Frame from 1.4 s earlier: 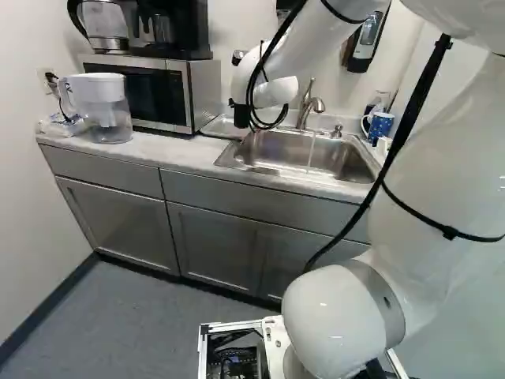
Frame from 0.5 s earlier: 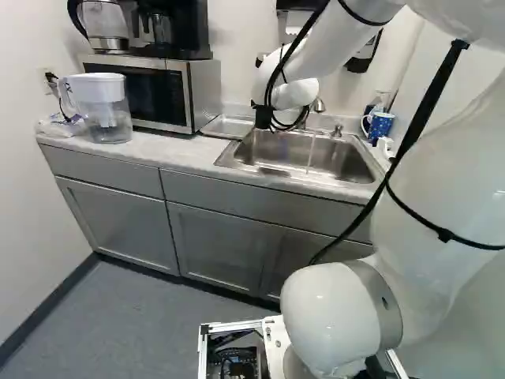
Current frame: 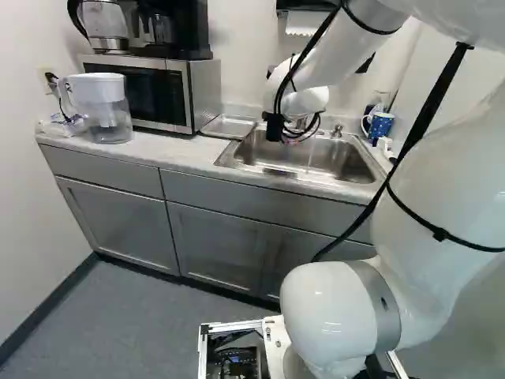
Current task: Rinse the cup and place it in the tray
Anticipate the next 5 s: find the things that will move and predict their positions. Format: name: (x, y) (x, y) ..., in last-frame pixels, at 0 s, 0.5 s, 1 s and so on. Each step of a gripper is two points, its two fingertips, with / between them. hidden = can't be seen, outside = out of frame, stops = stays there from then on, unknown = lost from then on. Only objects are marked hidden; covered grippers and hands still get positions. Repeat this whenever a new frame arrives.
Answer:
black plastic cup: (275, 124) (287, 132) (299, 140) (309, 145) (316, 146) stops
black robot gripper: (266, 117)/(285, 119) (278, 124)/(297, 127) (290, 131)/(309, 134) (300, 136)/(319, 139) (307, 137)/(326, 141) stops

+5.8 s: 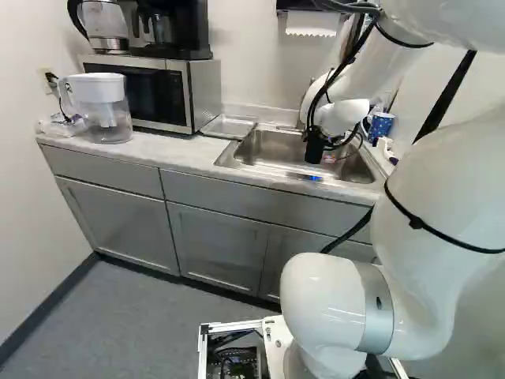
black plastic cup: (316, 146) (316, 146) (315, 146) (313, 145) (305, 144) (294, 141) (285, 134) (283, 125) (282, 116) (282, 109) (281, 109)
black robot gripper: (307, 137)/(326, 141) (307, 137)/(326, 141) (306, 137)/(325, 140) (304, 137)/(323, 140) (296, 136)/(315, 139) (284, 132)/(304, 135) (276, 126)/(295, 129) (273, 117)/(293, 119) (273, 108)/(293, 110) (272, 102)/(292, 104) (273, 99)/(293, 105)

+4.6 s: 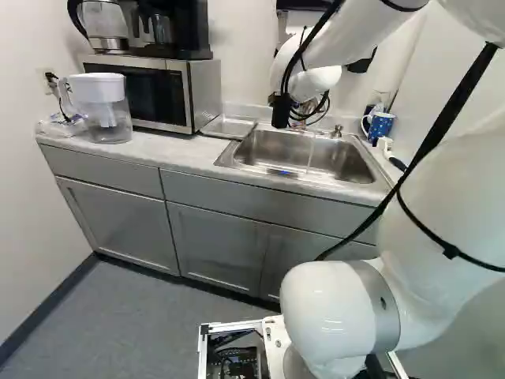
black robot gripper: (271, 100)/(292, 103) (273, 99)/(293, 106) (275, 97)/(291, 109) (277, 96)/(290, 111) (280, 95)/(288, 113) (282, 95)/(286, 114) (285, 96)/(283, 115) stops

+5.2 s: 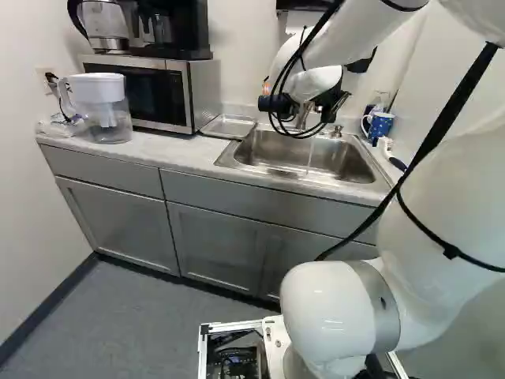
black plastic cup: (279, 105) (279, 106) (279, 107) (279, 109) (280, 109) (281, 109) (281, 109) (281, 109) (279, 108) (274, 107) (262, 105)
black robot gripper: (285, 96)/(282, 115) (282, 95)/(284, 114) (280, 95)/(287, 113) (277, 95)/(290, 111) (274, 97)/(292, 109) (273, 98)/(292, 106) (272, 100)/(292, 104) (270, 101)/(291, 102) (269, 100)/(289, 102) (265, 99)/(285, 101) (253, 97)/(272, 99)

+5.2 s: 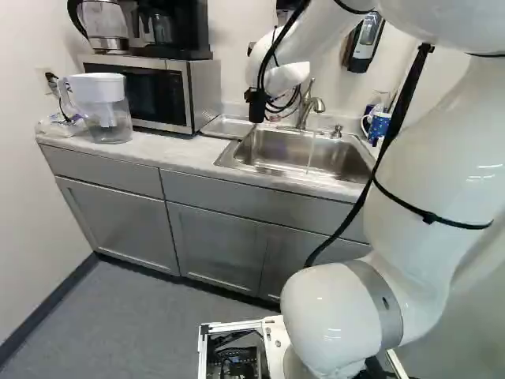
black plastic cup: (257, 104) (246, 102) (238, 100) (235, 104) (233, 108) (233, 112) stops
black robot gripper: (248, 96)/(267, 99) (237, 94)/(256, 97) (229, 94)/(248, 96) (225, 99)/(244, 101) (223, 102)/(244, 104) (220, 103)/(246, 105) (218, 103)/(247, 105) (220, 94)/(249, 97) (221, 86)/(251, 89) (224, 79)/(254, 81) (234, 74)/(264, 77)

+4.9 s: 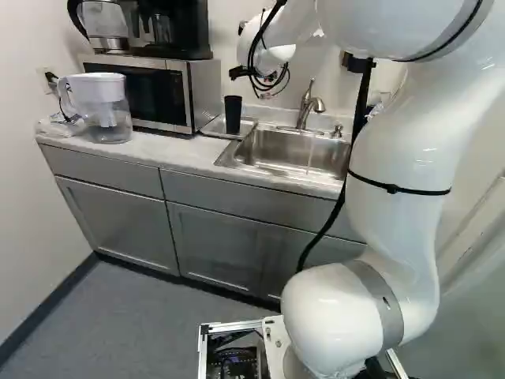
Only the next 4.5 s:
black robot gripper: (232, 75)/(262, 77) (244, 71)/(274, 73) (255, 70)/(285, 72) (265, 69)/(294, 71) (274, 67)/(302, 69) (281, 65)/(309, 68) (281, 65)/(310, 69) (282, 66)/(310, 69) stops

